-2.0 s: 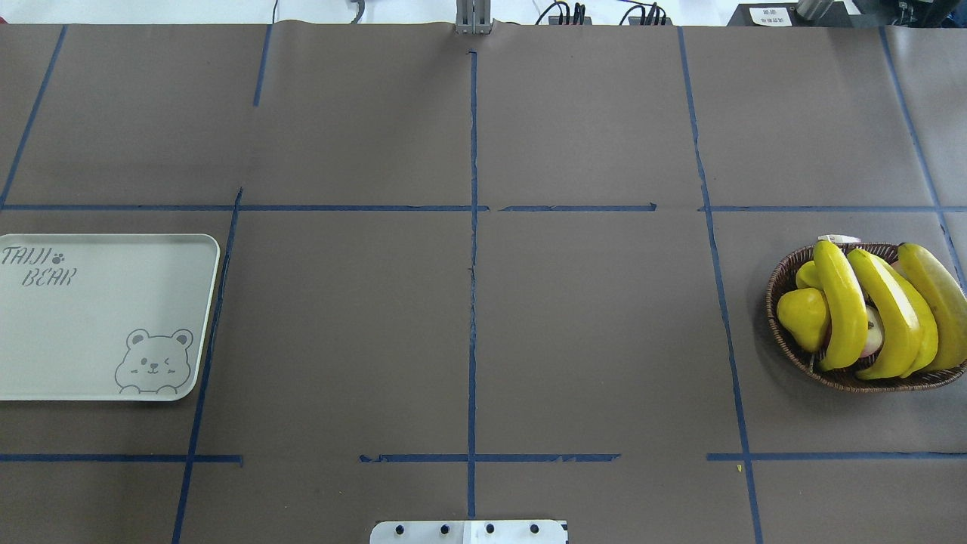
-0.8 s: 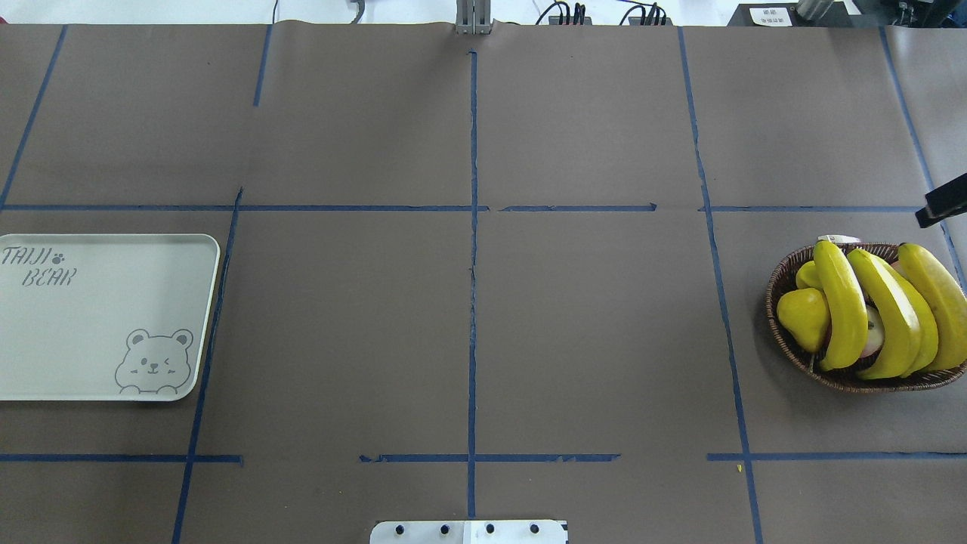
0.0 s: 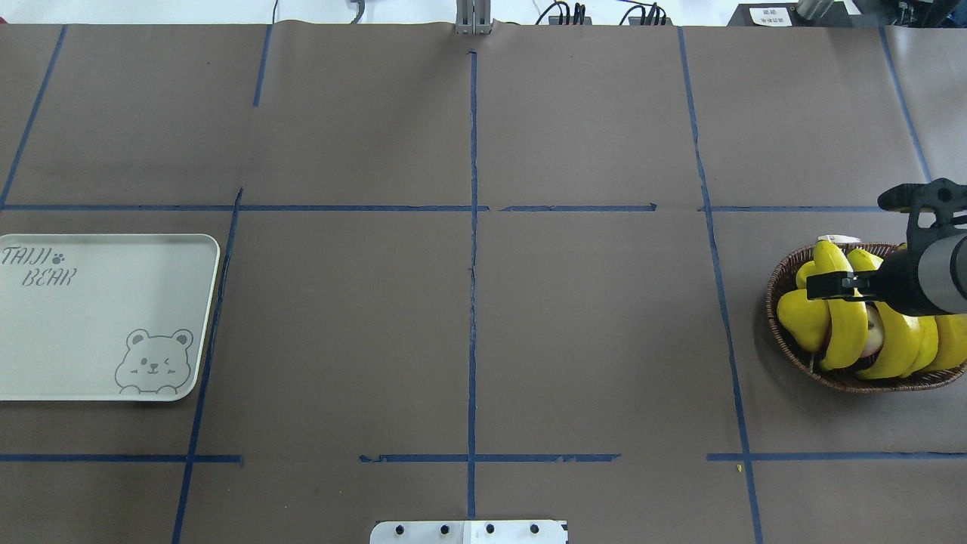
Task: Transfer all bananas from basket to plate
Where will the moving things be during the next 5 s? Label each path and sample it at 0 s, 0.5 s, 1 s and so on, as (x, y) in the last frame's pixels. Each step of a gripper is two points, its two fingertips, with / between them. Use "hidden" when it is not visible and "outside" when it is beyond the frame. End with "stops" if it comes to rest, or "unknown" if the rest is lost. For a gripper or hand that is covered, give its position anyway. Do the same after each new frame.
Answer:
yellow banana: (843, 304) (843, 304) (843, 304) (844, 302) (856, 294) (836, 271) (755, 236) (643, 242) (529, 251) (453, 261) (412, 264)
robot's left gripper: outside outside outside outside outside outside outside outside (142, 190)/(189, 189) (268, 205)/(317, 199) (329, 229)/(381, 224)
robot's right gripper: (812, 290)/(878, 291) (812, 320)/(874, 320) (820, 330)/(868, 329) (826, 331)/(856, 330) (842, 323)/(870, 323) (821, 301)/(848, 302) (741, 264)/(766, 267) (599, 269)/(623, 273) (494, 282)/(519, 288) (421, 292)/(444, 297) (388, 296)/(412, 300)

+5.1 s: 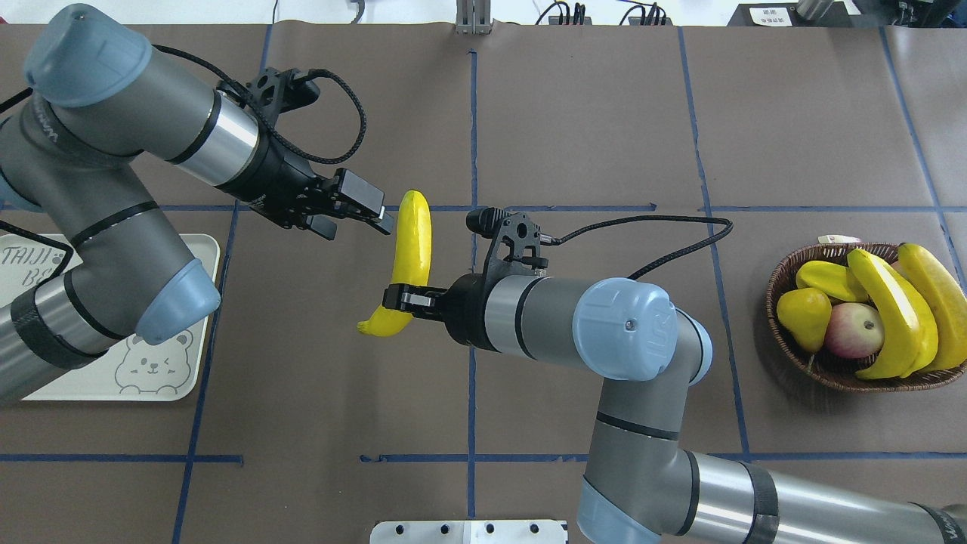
yellow banana: (406, 264) (403, 268) (400, 272) (398, 273) (396, 272) (346, 275) (243, 266) (96, 264) (20, 271) (6, 286) (1, 292)
robot's left gripper: (335, 232)/(387, 227) (373, 242)/(427, 235) (398, 250)/(437, 244) (402, 252)/(431, 248) (404, 252)/(425, 249) (367, 257)/(387, 253) (250, 242)/(270, 236) (91, 229)/(112, 219) (13, 236)/(35, 226) outside/(7, 250) outside
robot's right gripper: (387, 297)/(411, 301) (379, 304)/(403, 308) (378, 305)/(403, 309) (379, 304)/(403, 308) (374, 299)/(414, 308) (388, 297)/(444, 310) (465, 306)/(518, 318) (528, 289)/(584, 301) (574, 278)/(636, 287) (609, 272)/(672, 282) (614, 275)/(676, 284)

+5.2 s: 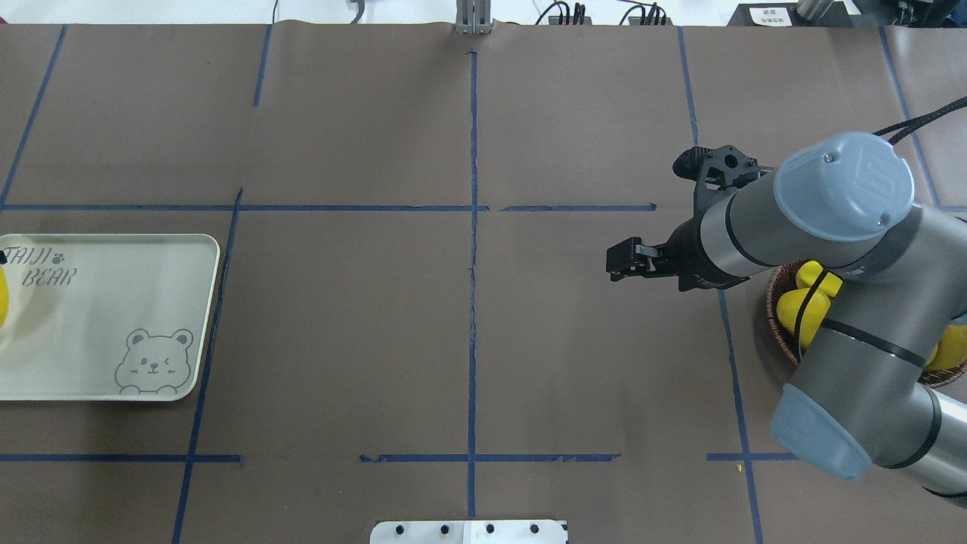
robot's left gripper: outside outside/(20, 245) (6, 253)/(60, 233) (30, 252)/(85, 234) (35, 254)/(90, 237) stops
robot's right gripper: (611, 278)/(673, 287) (618, 276)/(680, 283) (715, 292)/(778, 287) (816, 320)/(878, 305) (874, 331)/(932, 314) (896, 339)/(949, 324) (877, 325)/(928, 313) (873, 328)/(919, 317) (865, 330)/(906, 320) (861, 337)/(896, 328) (860, 345)/(891, 336)

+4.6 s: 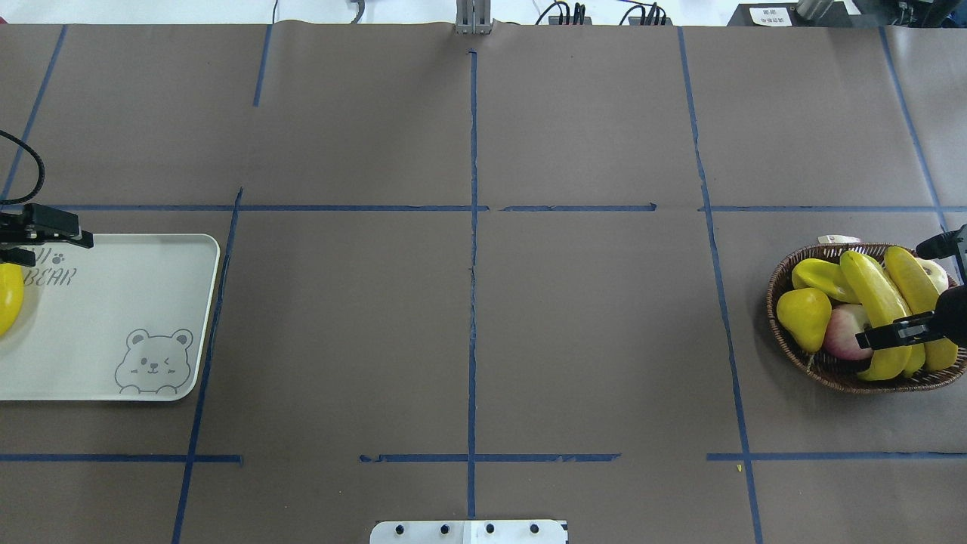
yellow banana: (882, 314) (883, 317) (884, 307) (820, 276) (757, 245) (680, 243) (588, 271) (495, 299) (459, 308) stops
robot's left gripper: (34, 259)/(88, 242) (35, 259)/(89, 242) (37, 257)/(91, 241) (63, 242)/(112, 229) (187, 216)/(231, 203) (265, 206)/(308, 181) (322, 208)/(367, 179) (384, 221)/(431, 191) (425, 254)/(473, 221) (457, 286)/(498, 261) (474, 281)/(492, 270)
robot's right gripper: (860, 340)/(894, 331) (861, 345)/(889, 337) (868, 333)/(888, 328) (866, 298)/(884, 295) (761, 257)/(779, 259) (645, 251)/(665, 257) (542, 283)/(563, 288) (449, 324)/(472, 329) (426, 328)/(450, 332) stops

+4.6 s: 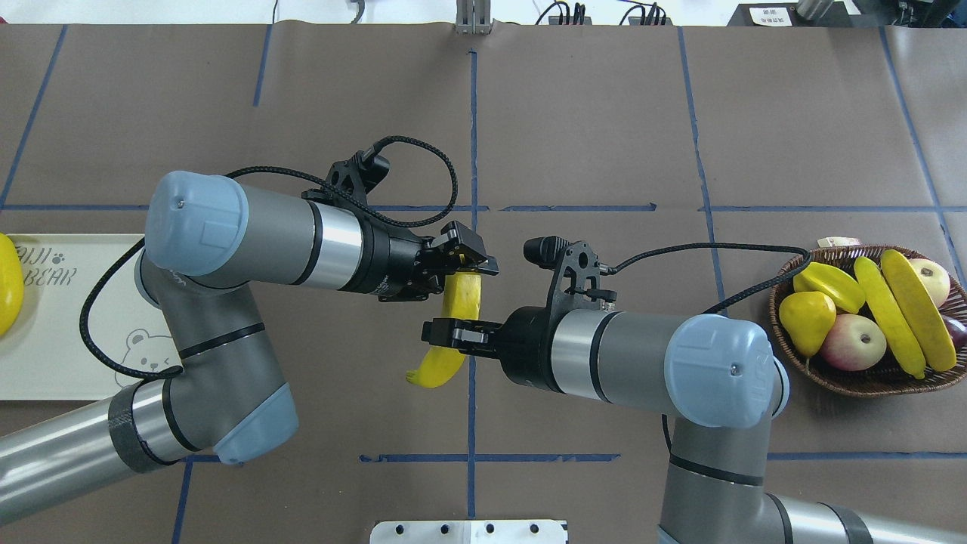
yellow banana: (456, 313) (454, 314) (452, 316) (446, 315) (360, 296) (273, 291) (188, 290) (115, 289) (75, 290) (36, 291) (25, 292)
robot's left gripper: (460, 286)/(498, 263) (474, 281)/(491, 270) (470, 280)/(487, 269) (451, 274)/(468, 263) (375, 259)/(392, 247) (267, 254)/(283, 240) (171, 259)/(188, 245) (110, 254)/(129, 242) (77, 250)/(96, 240) (38, 263)/(57, 255) (16, 266)/(47, 253)
robot's right gripper: (425, 330)/(449, 334) (425, 331)/(448, 335) (416, 326)/(469, 337) (447, 328)/(501, 341) (530, 346)/(581, 358) (607, 326)/(658, 339) (662, 305)/(718, 314) (686, 298)/(744, 305) stops

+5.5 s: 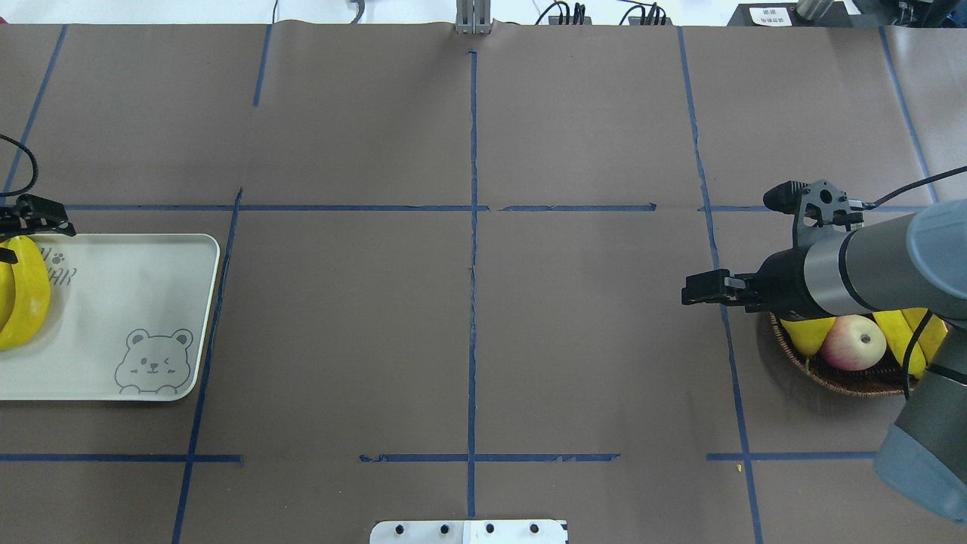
robot's left gripper: (14, 256)/(69, 232) (101, 263)/(156, 243) (129, 272)/(185, 254) (134, 275)/(190, 258) stops
robot's right gripper: (685, 297)/(742, 304) (720, 303)/(779, 302) (833, 316)/(893, 298) (915, 326)/outside (921, 328)/outside (919, 333)/outside (908, 332)/outside (895, 327)/(951, 301) (899, 328)/(930, 313) (900, 325)/(921, 315) (907, 318)/(928, 308)

